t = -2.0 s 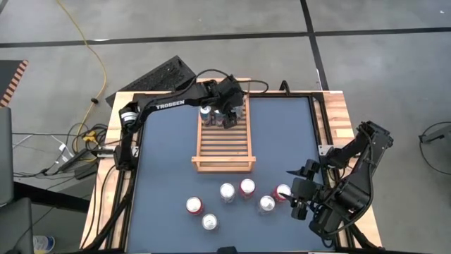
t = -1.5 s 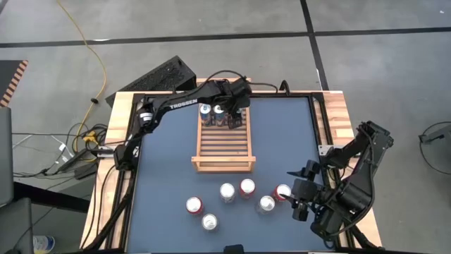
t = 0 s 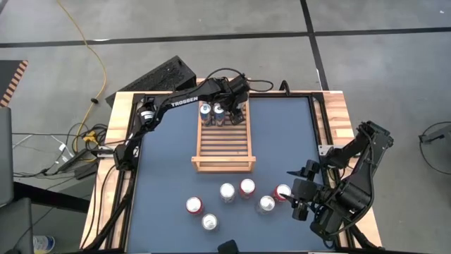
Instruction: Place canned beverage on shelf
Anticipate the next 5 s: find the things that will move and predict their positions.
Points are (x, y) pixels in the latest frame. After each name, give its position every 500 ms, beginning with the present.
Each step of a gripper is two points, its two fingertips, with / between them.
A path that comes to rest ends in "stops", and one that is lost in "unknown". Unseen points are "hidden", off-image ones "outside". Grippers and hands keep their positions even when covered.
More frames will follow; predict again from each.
robot's left gripper: (233, 105)/(238, 114) (233, 107)/(238, 116) (232, 109)/(237, 118) (234, 106)/(240, 118) (233, 104)/(239, 117) (225, 108)/(230, 123) (206, 156)/(206, 178) (179, 203)/(184, 229) (189, 210)/(197, 232) (182, 188)/(190, 209) (196, 191)/(194, 212)
robot's right gripper: (282, 191)/(287, 173) (282, 191)/(287, 173) (282, 192)/(287, 173) (282, 192)/(287, 173) (282, 192)/(287, 173) (279, 191)/(285, 173) (269, 200)/(272, 180) (290, 199)/(294, 181) (291, 204)/(295, 187) (283, 200)/(285, 183) (282, 196)/(283, 179)

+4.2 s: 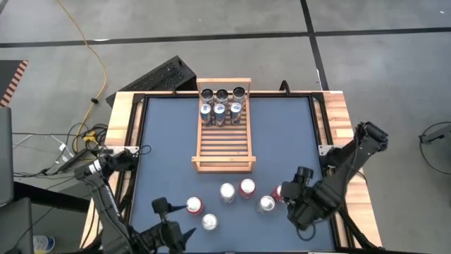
robot's left gripper: (189, 208)/(196, 230) (187, 186)/(192, 207) (196, 189)/(194, 211) (194, 185)/(191, 207) (188, 176)/(188, 197) (189, 191)/(191, 210) (200, 200)/(202, 219) (194, 193)/(198, 212) stops
robot's right gripper: (288, 200)/(293, 183) (280, 200)/(282, 183) (285, 198)/(286, 182) (281, 194)/(284, 177) (275, 193)/(279, 177) (272, 188)/(277, 172) (273, 190)/(277, 174) stops

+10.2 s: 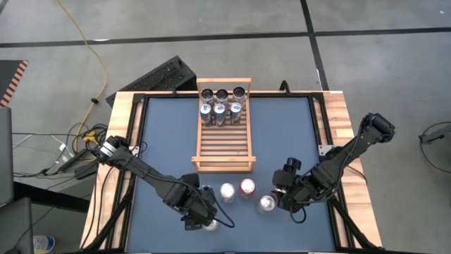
red soda can: hidden hidden hidden hidden hidden hidden hidden (199, 125) (207, 127) (211, 129) (210, 131)
robot's left gripper: (197, 192)/(199, 213) (197, 192)/(200, 214) (198, 195)/(201, 215) (198, 201)/(200, 215) (191, 191)/(192, 206) (182, 167)/(182, 183) (194, 138)/(193, 153) (198, 113)/(197, 126) (210, 116)/(207, 127) (216, 123)/(213, 134) (214, 125)/(209, 136)

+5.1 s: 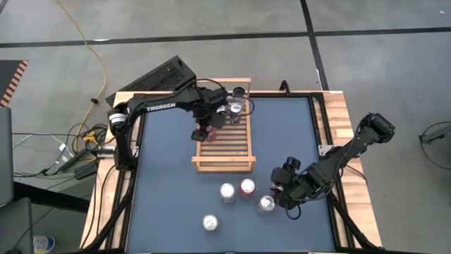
robot's left gripper: (212, 125)/(208, 136) (211, 125)/(206, 136) (209, 125)/(204, 136) (208, 123)/(204, 136) (209, 122)/(205, 137) (205, 112)/(202, 128) (205, 126)/(204, 144) (198, 165)/(196, 185) (201, 187)/(200, 205) (201, 187)/(200, 205) (204, 182)/(205, 200)
robot's right gripper: (272, 189)/(277, 174) (270, 187)/(276, 172) (270, 186)/(275, 171) (270, 186)/(275, 171) (270, 186)/(275, 171) (270, 186)/(275, 171) (266, 186)/(270, 170) (280, 194)/(284, 178) (286, 197)/(290, 181) (281, 199)/(285, 181) (282, 199)/(285, 181)

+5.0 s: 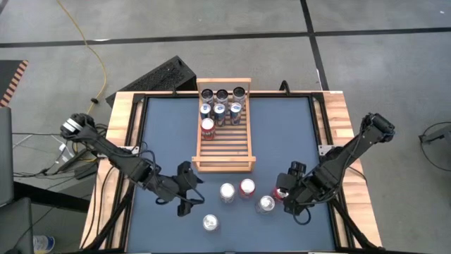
red soda can: (281, 193) (281, 193) (282, 192) (283, 191) (275, 185) (252, 174) (224, 175) (205, 186) (208, 185) stops
robot's left gripper: (204, 182)/(205, 200) (232, 168)/(230, 187) (237, 176)/(233, 195) (234, 178)/(230, 196) (215, 170)/(212, 190) (197, 170)/(194, 190) (190, 173)/(188, 193) (184, 171)/(183, 191) (183, 170)/(183, 190) (184, 170)/(183, 190) (193, 168)/(191, 187)
robot's right gripper: (282, 199)/(285, 181) (283, 201)/(286, 183) (282, 199)/(286, 182) (283, 195)/(286, 183) (286, 188)/(289, 179) (272, 173)/(274, 162) (232, 177)/(232, 166) (207, 191)/(204, 180) (212, 187)/(211, 176) (212, 193)/(208, 175) (235, 188)/(232, 166)

